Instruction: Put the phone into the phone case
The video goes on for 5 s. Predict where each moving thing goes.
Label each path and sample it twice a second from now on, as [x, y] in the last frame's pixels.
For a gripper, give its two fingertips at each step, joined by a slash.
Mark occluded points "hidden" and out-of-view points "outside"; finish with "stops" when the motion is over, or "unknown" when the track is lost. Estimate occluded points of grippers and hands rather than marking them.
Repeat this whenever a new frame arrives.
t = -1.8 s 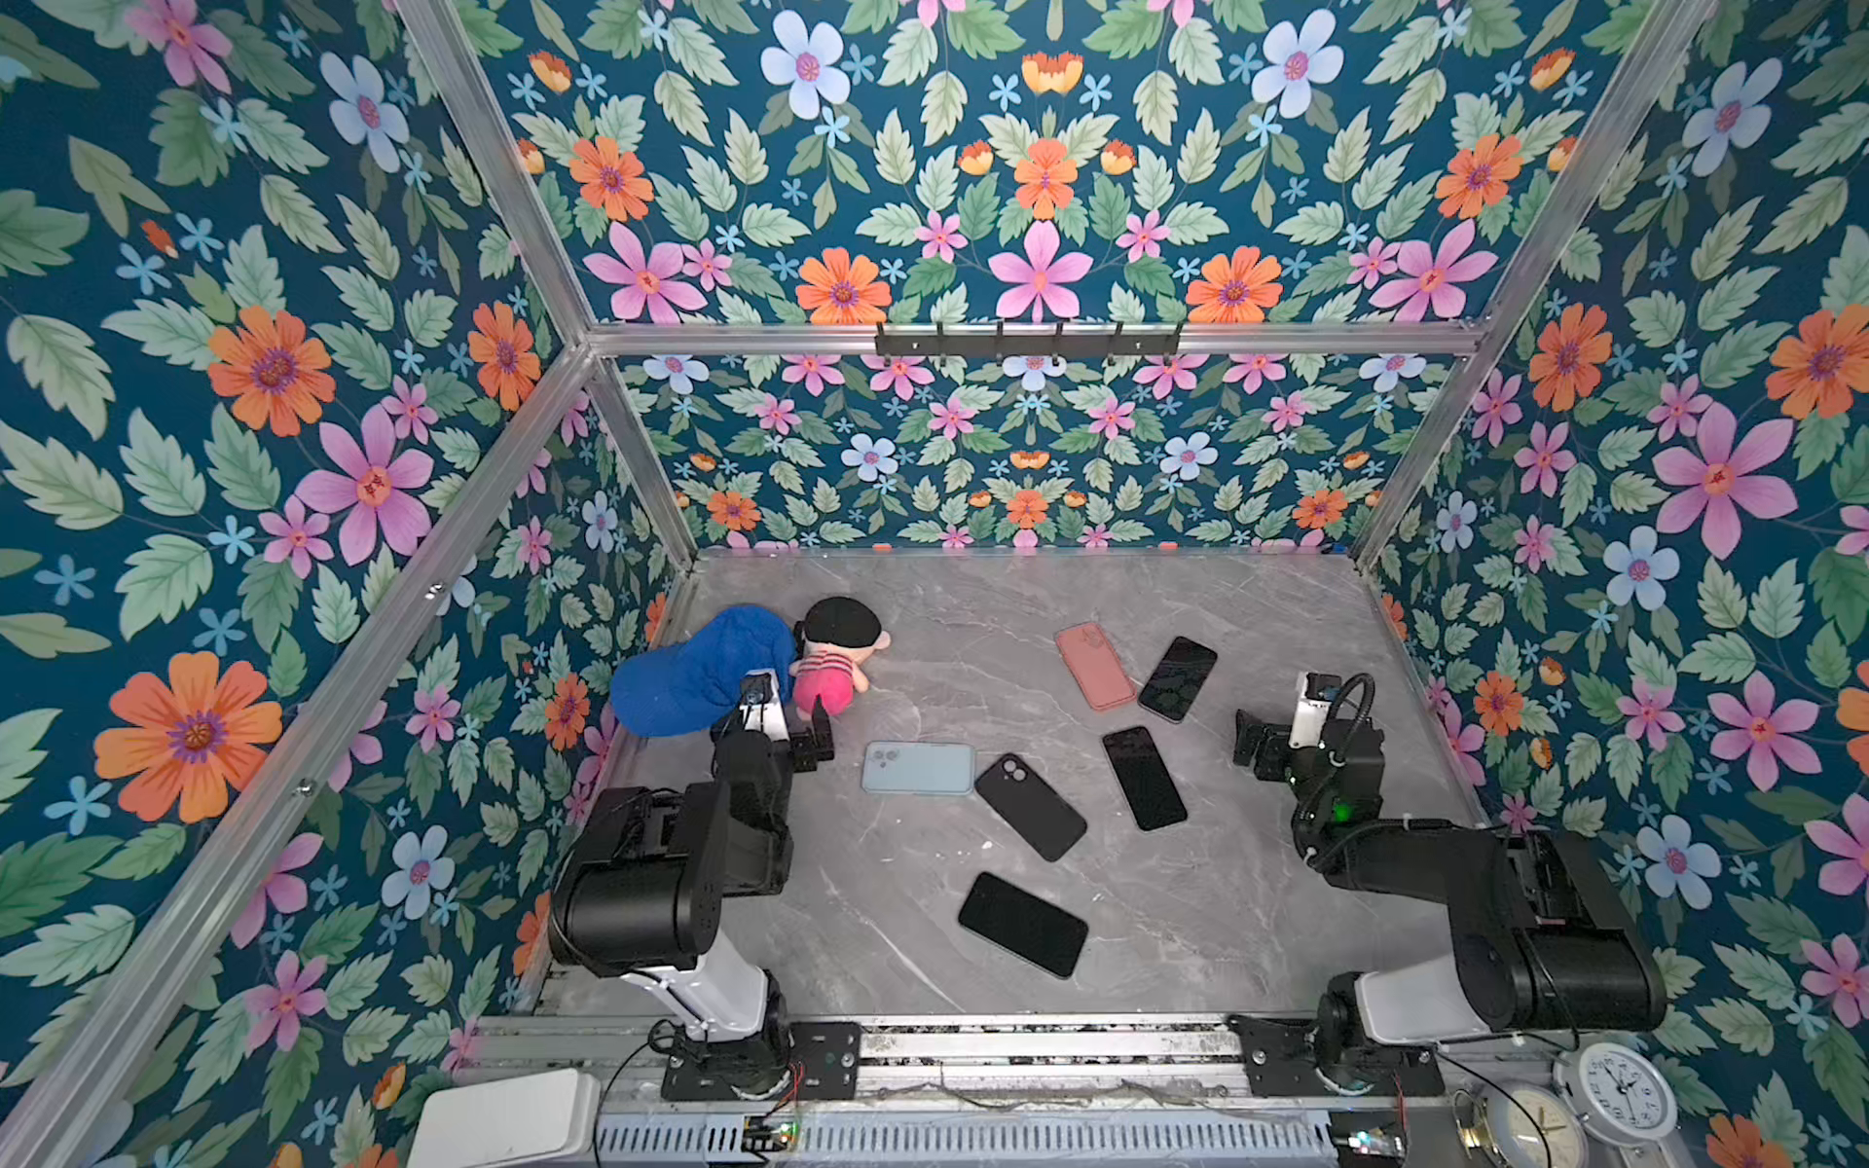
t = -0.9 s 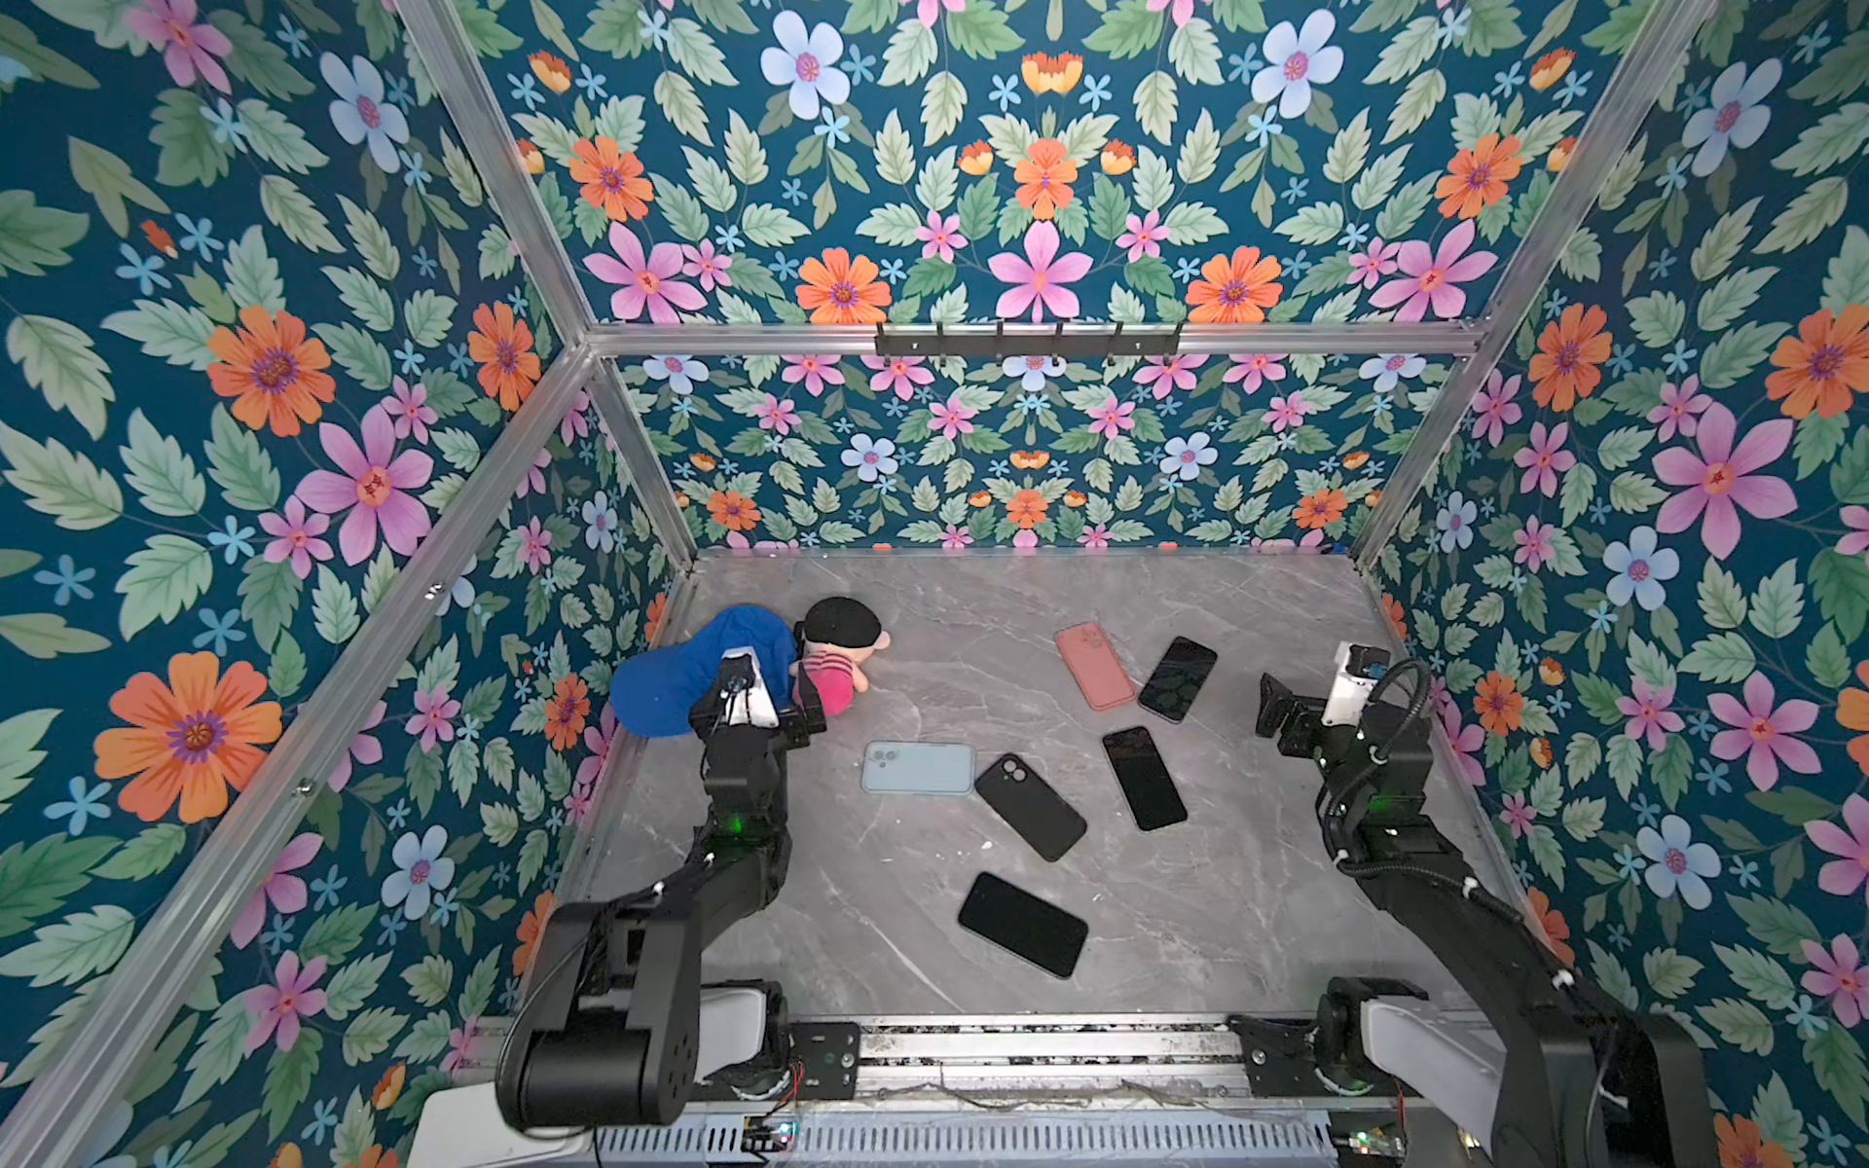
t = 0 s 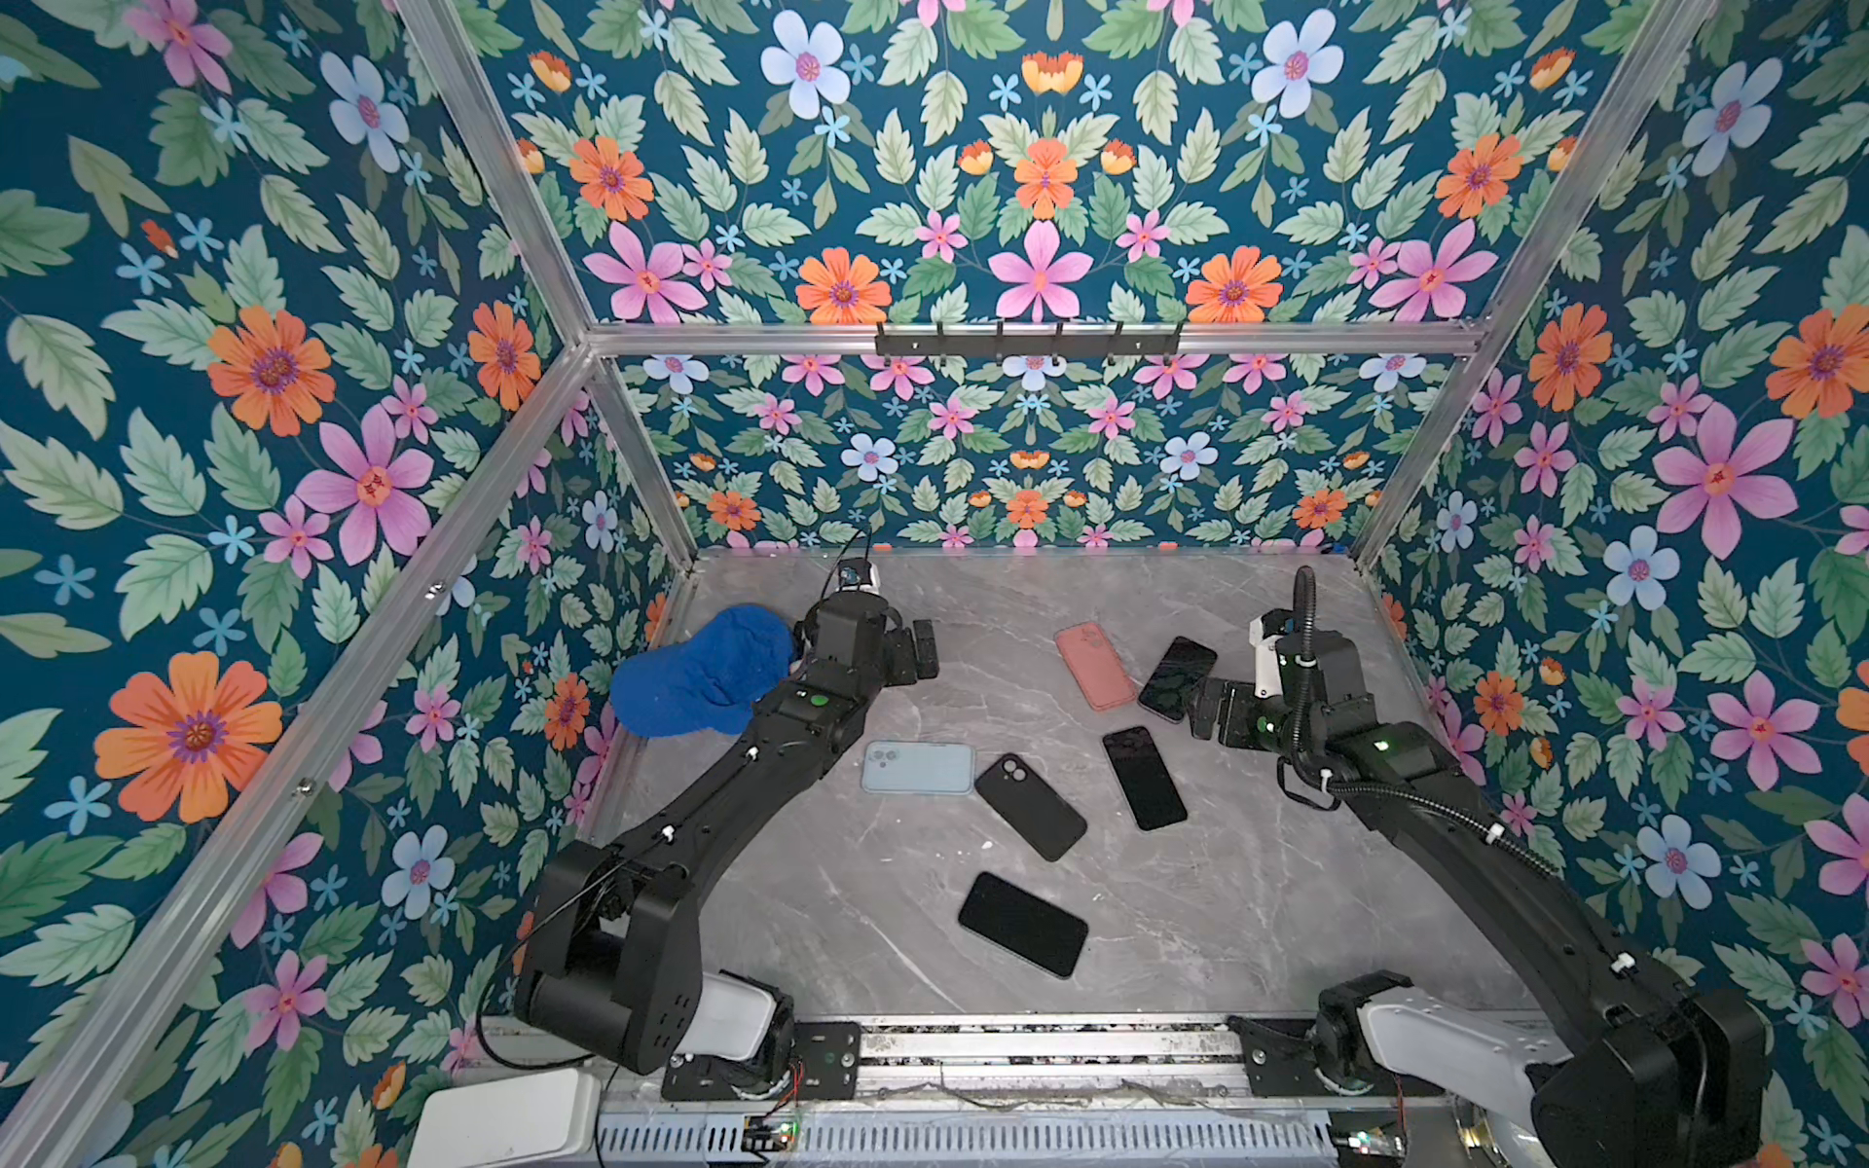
robot's left gripper: [855, 635]/[925, 629] [899, 635]/[965, 631] [918, 630]/[982, 628] [923, 635]/[986, 635] [949, 635]/[1009, 635] [973, 634]/[1027, 632] [987, 636]/[1039, 634] stops
robot's right gripper: [1185, 698]/[1255, 706] [1153, 677]/[1224, 679] [1167, 696]/[1244, 696] [1208, 675]/[1286, 683] [1142, 666]/[1206, 668] [1123, 667]/[1166, 669] [1152, 668]/[1211, 681] [1154, 679]/[1216, 695] [1153, 679]/[1214, 698] [1143, 684]/[1202, 701] [1152, 690]/[1198, 703]

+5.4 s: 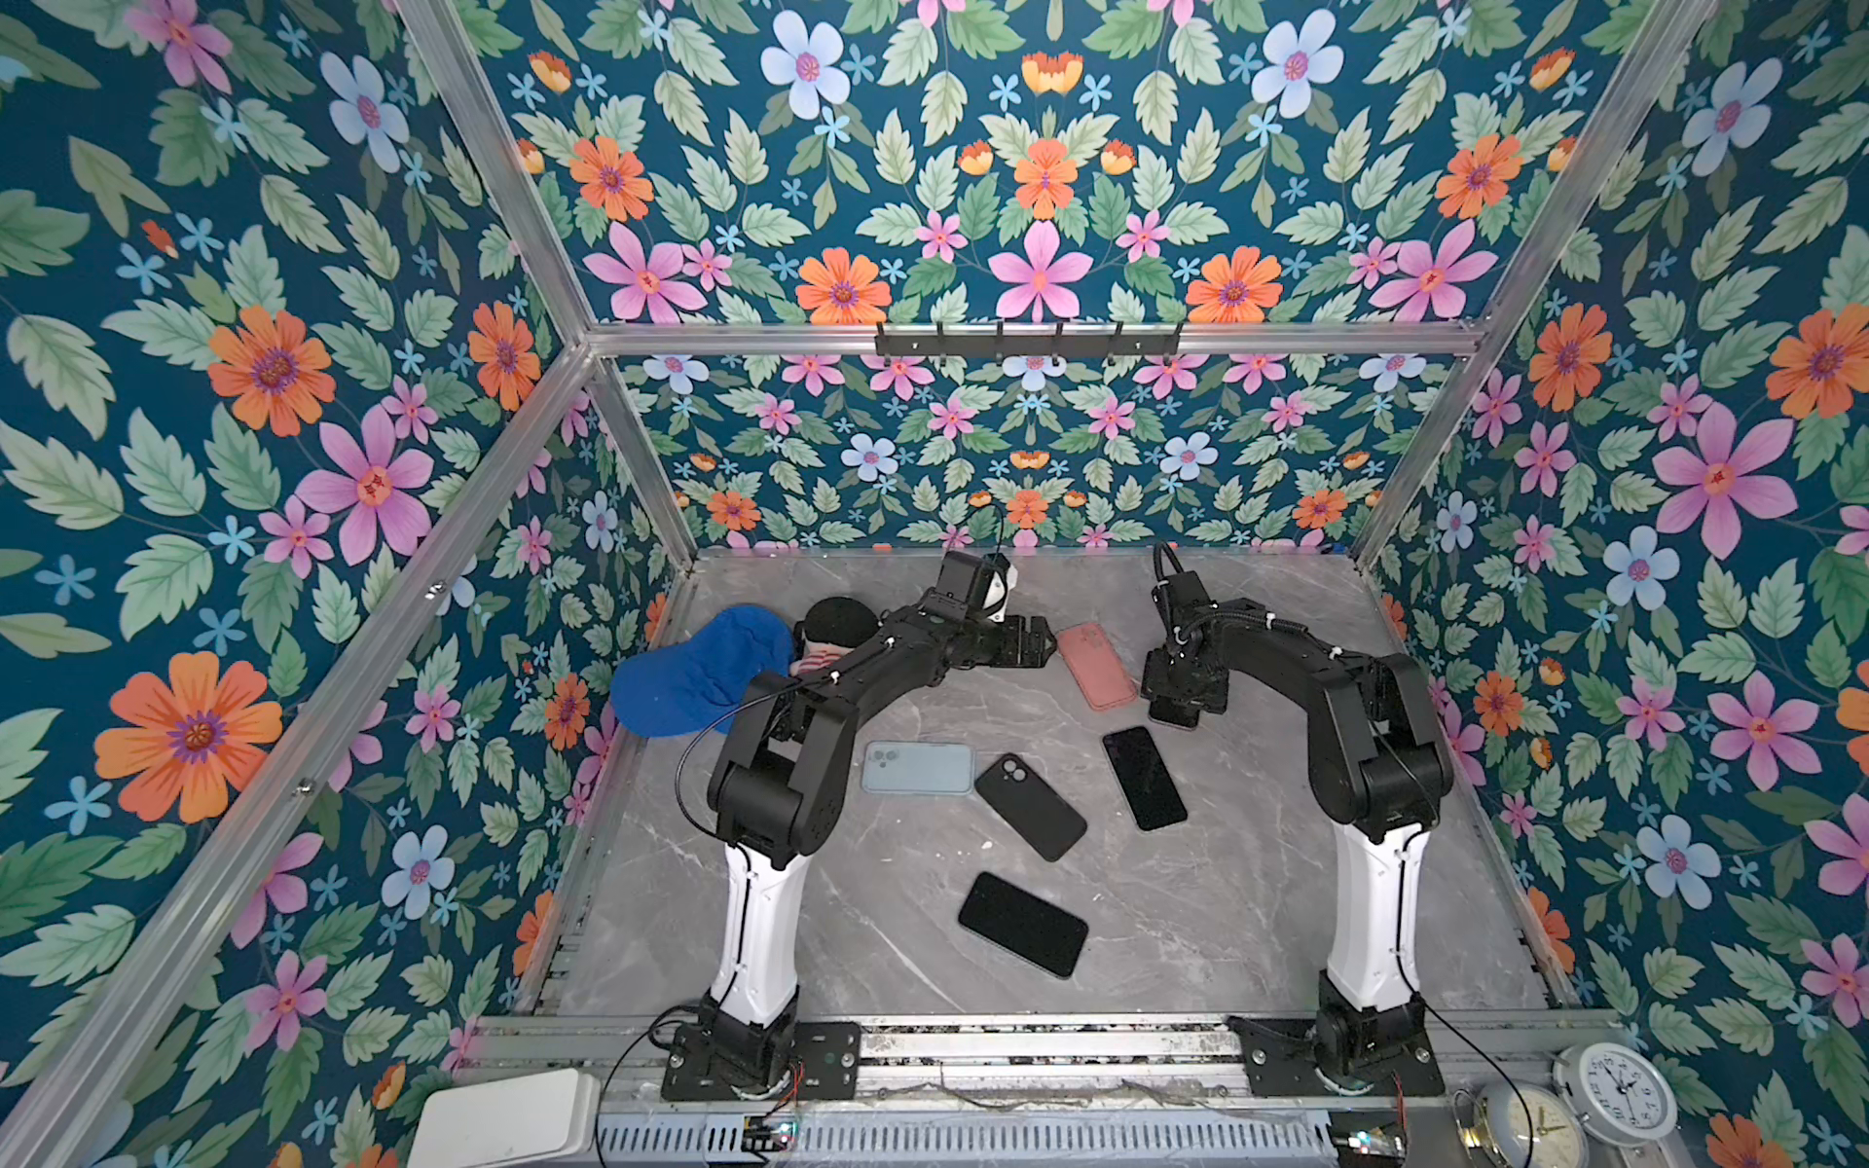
black phone: [1180, 680] [1177, 686] [1163, 687] [1141, 691] [1128, 695] [1124, 695] [1124, 697] [1123, 696] [1119, 692] [1114, 655] [1117, 634]
robot's left gripper: [1001, 644]/[1055, 644] [1009, 647]/[1059, 646] [1020, 650]/[1068, 649] [1056, 651]/[1092, 647] [1083, 658]/[1108, 650] [1098, 658]/[1113, 652] [1105, 654]/[1108, 653] [1103, 660]/[1105, 659] [1097, 656]/[1099, 655] [1083, 620]/[1084, 618] [1080, 606]/[1080, 603]
robot's right gripper: [1155, 695]/[1199, 704] [1155, 700]/[1200, 706] [1149, 702]/[1193, 704] [1120, 710]/[1162, 708] [1111, 713]/[1151, 710] [1106, 710]/[1146, 708] [1105, 711]/[1145, 708] [1101, 711]/[1153, 705] [1122, 699]/[1173, 712] [1142, 675]/[1163, 706] [1150, 669]/[1159, 695]

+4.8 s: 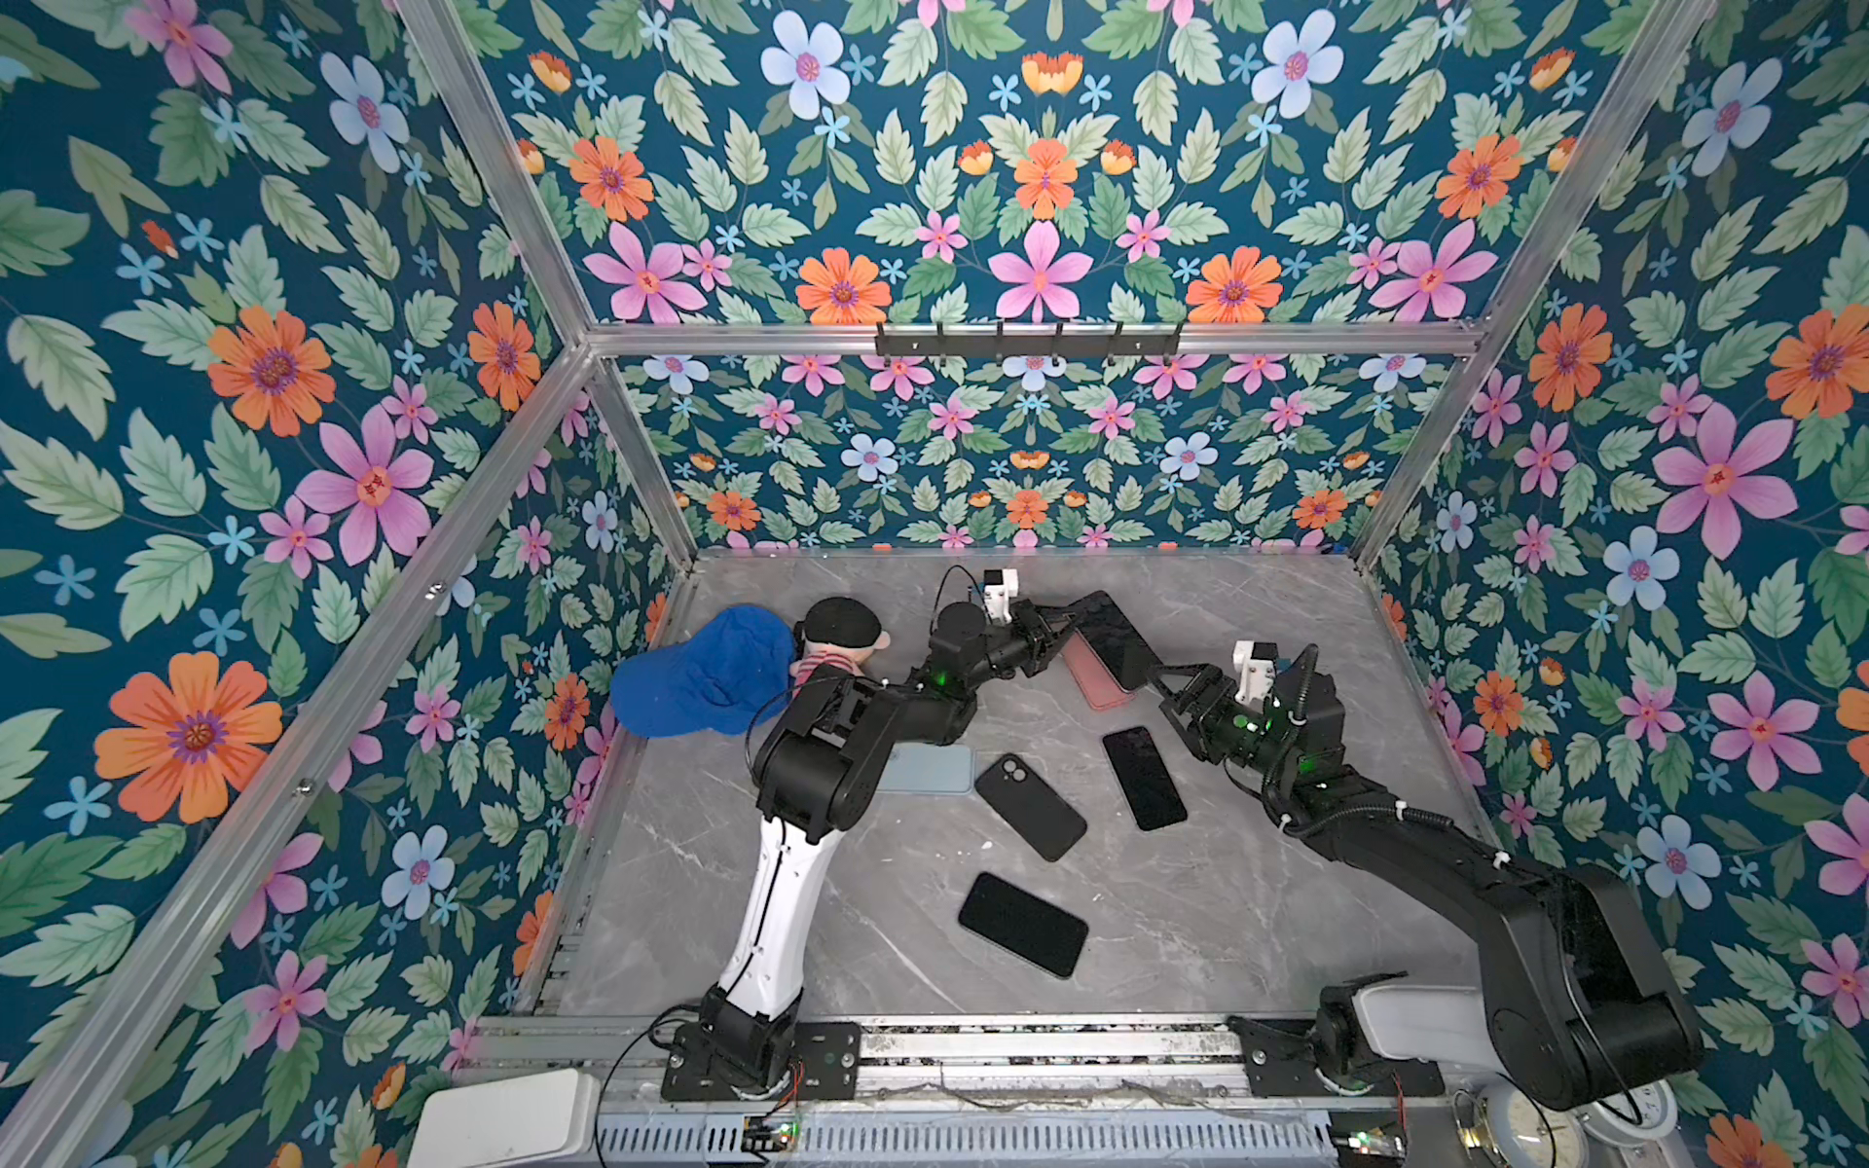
black phone: [1116, 639] [1118, 625] [1120, 621] [1122, 625] [1124, 641] [1122, 664] [1117, 682] [1125, 686] stops
robot's left gripper: [1080, 610]/[1081, 607] [1081, 600]/[1081, 597] [1085, 597]/[1084, 594] [1086, 605]/[1086, 594] [1071, 619]/[1081, 603] [1047, 604]/[1069, 601] [1048, 611]/[1070, 620] [1046, 627]/[1058, 632] [1025, 643]/[1030, 645] [1016, 660]/[1021, 662] [1027, 631]/[1046, 637]
robot's right gripper: [1149, 671]/[1161, 701] [1145, 654]/[1149, 671] [1145, 652]/[1146, 658] [1146, 652]/[1146, 654] [1152, 661]/[1152, 664] [1149, 680]/[1150, 682] [1144, 693]/[1145, 695] stops

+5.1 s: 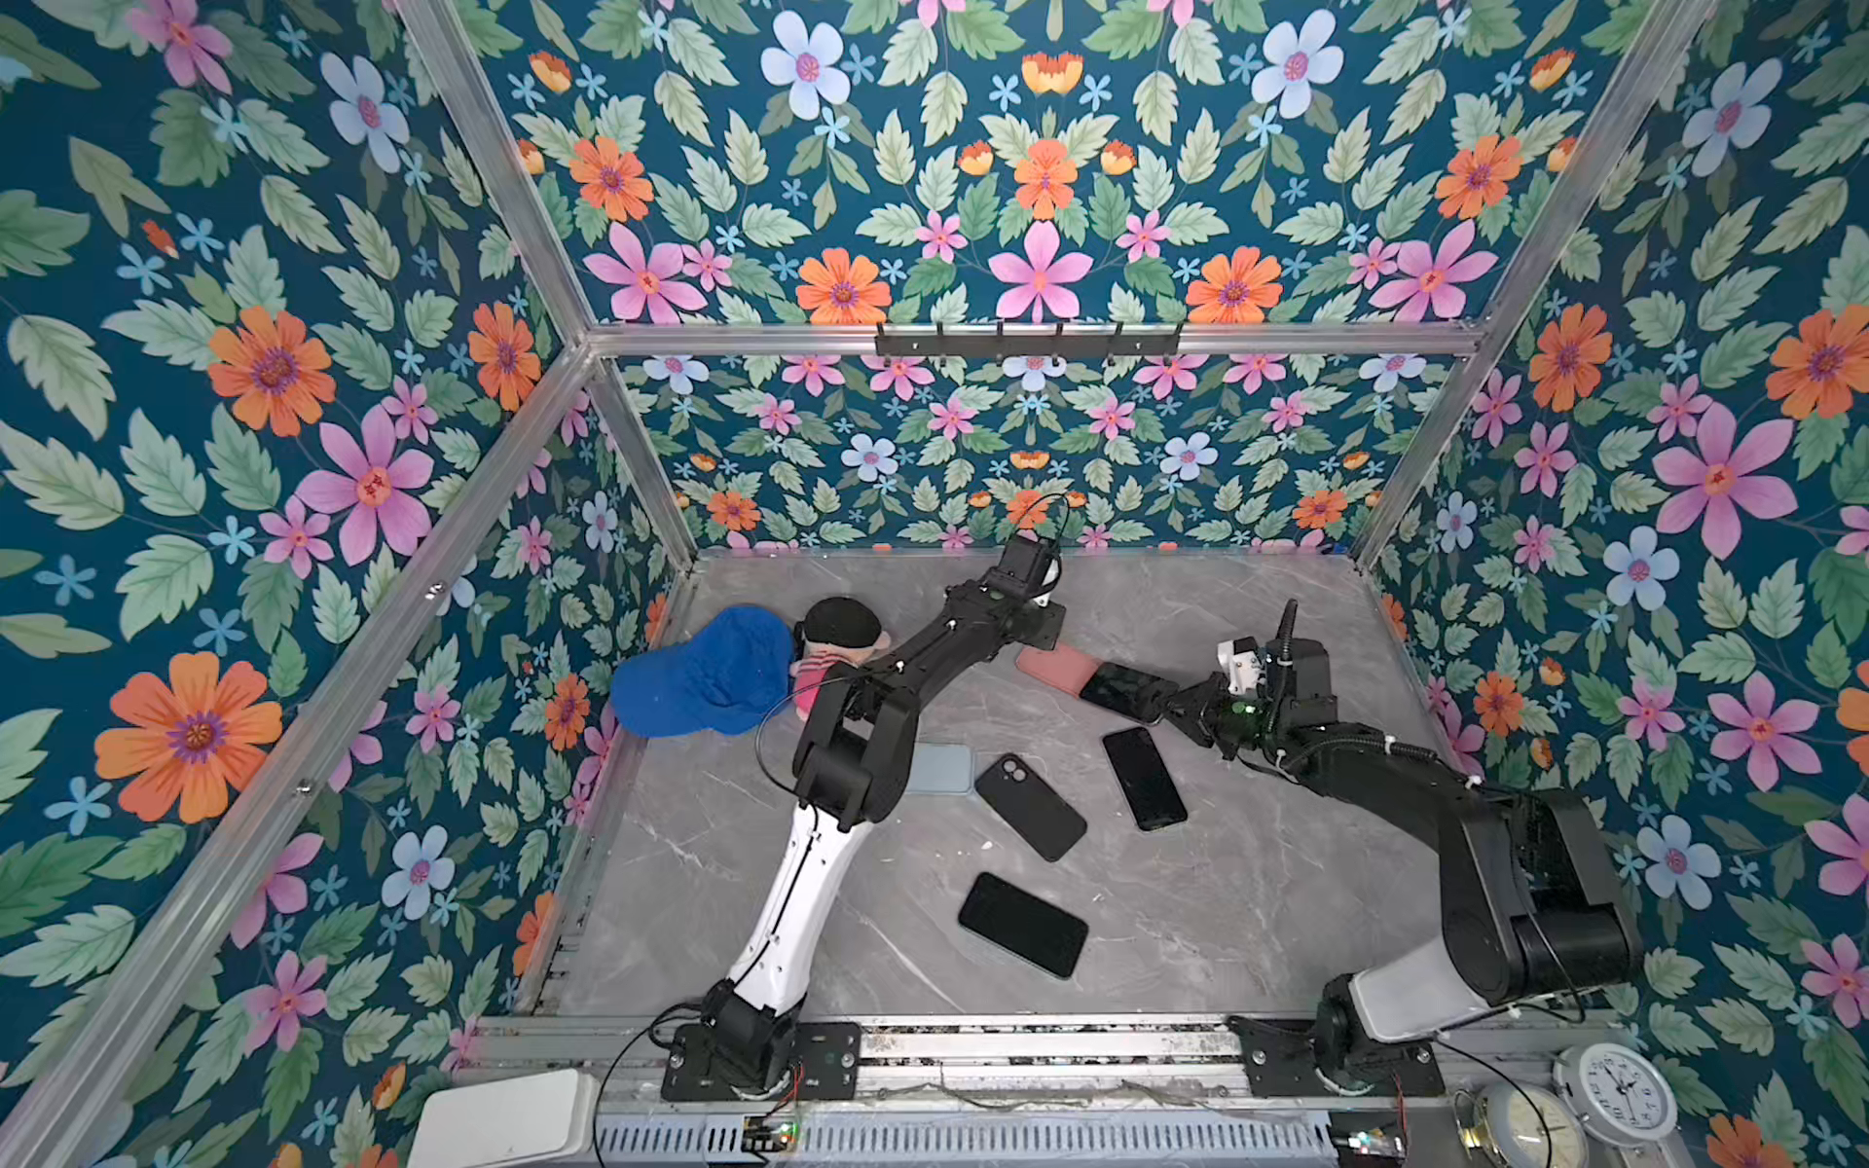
black phone: [1130, 692] [1124, 698] [1118, 686] [1106, 694] [1092, 691] [1089, 686] [1085, 682] [1080, 682] stops
robot's left gripper: [1034, 617]/[1055, 624] [1049, 622]/[1069, 630] [1042, 636]/[1061, 644] [1029, 655]/[1047, 662] [1011, 648]/[1037, 653] [998, 660]/[1023, 660] [1009, 661]/[1032, 660] [1006, 666]/[1027, 663] [1012, 673]/[1032, 670] stops
robot's right gripper: [1156, 702]/[1157, 704] [1150, 707]/[1152, 709] [1146, 696]/[1148, 698] [1137, 703]/[1138, 705] [1123, 694]/[1125, 697] [1120, 684]/[1121, 686] [1119, 684]/[1121, 686] [1114, 679]/[1116, 681] [1111, 689]/[1112, 691] stops

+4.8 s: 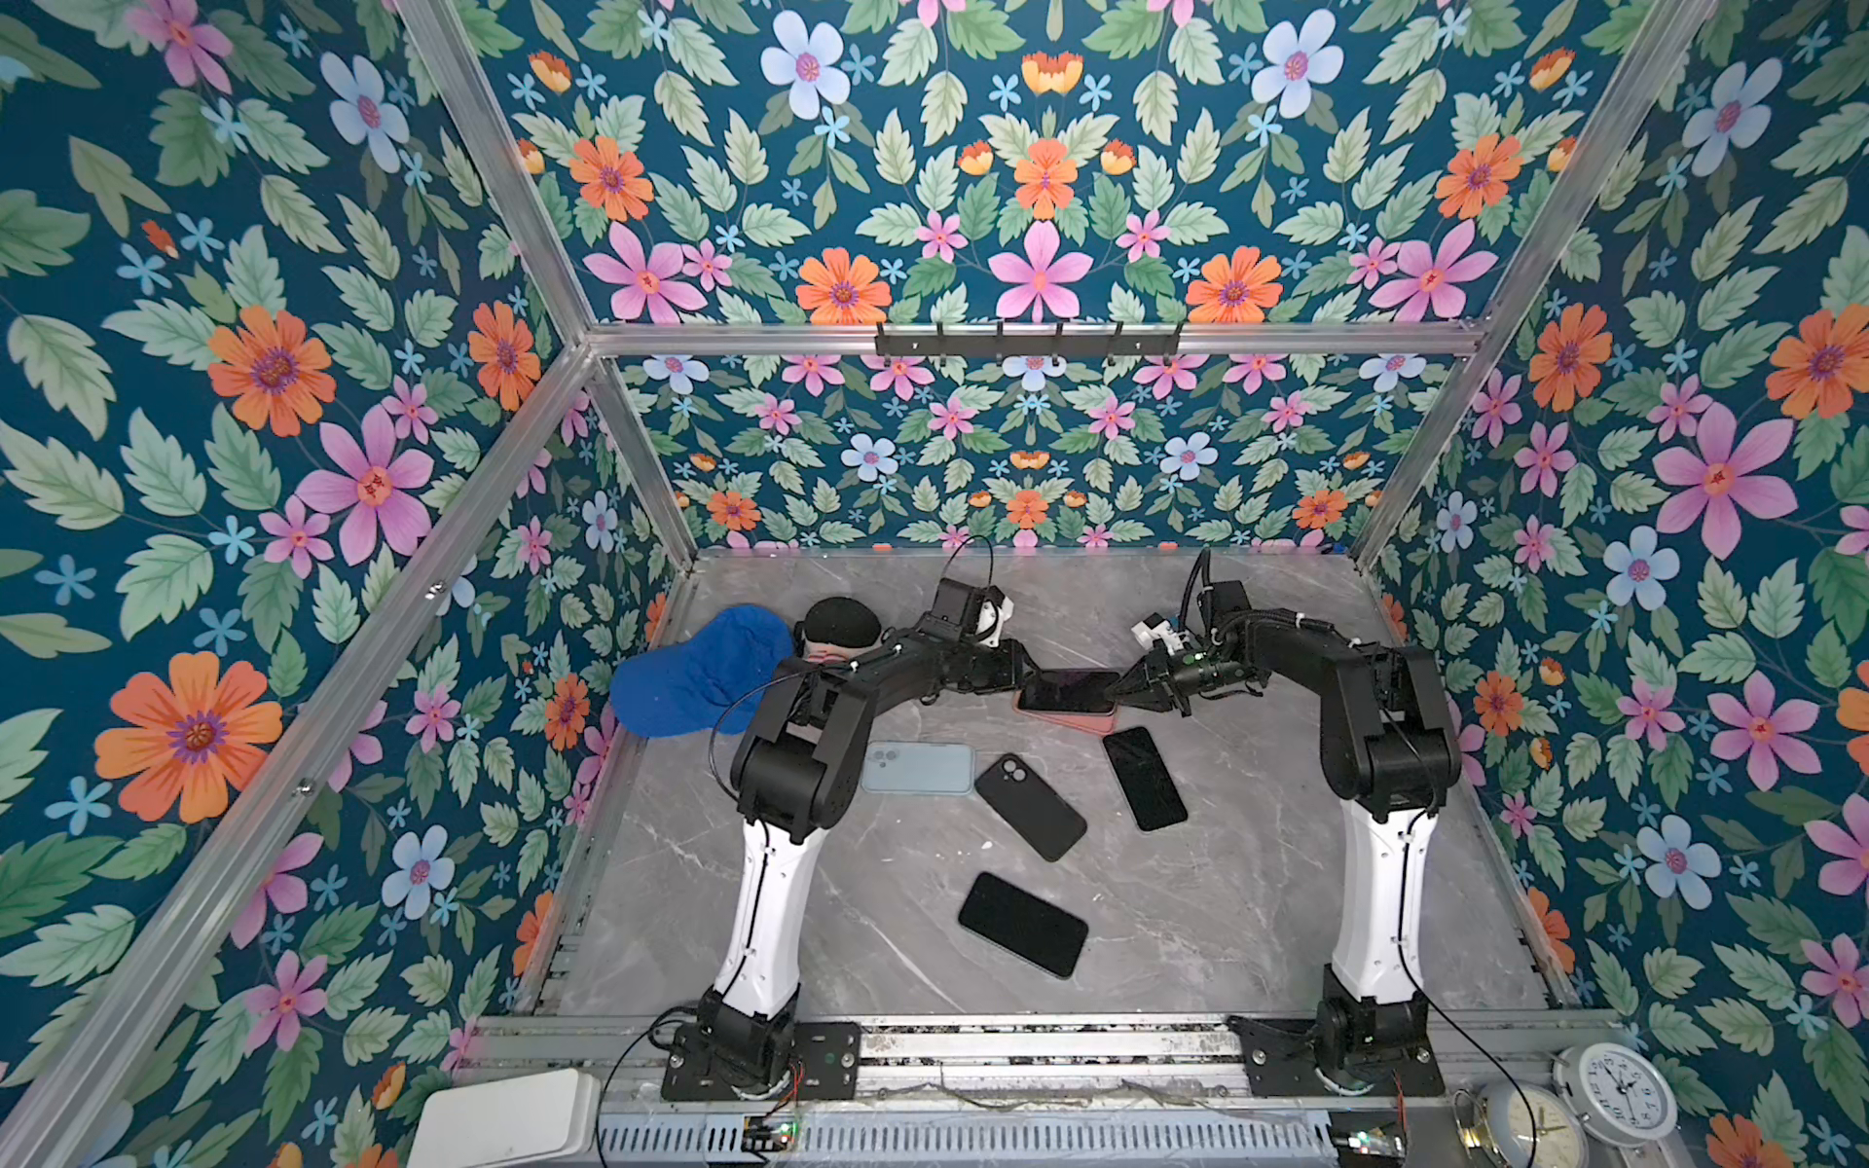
robot's left gripper: [1020, 676]/[1040, 673] [1017, 691]/[1035, 686] [1006, 694]/[1025, 689] [1009, 701]/[1027, 696] [991, 693]/[1011, 688] [993, 702]/[1014, 696] stops

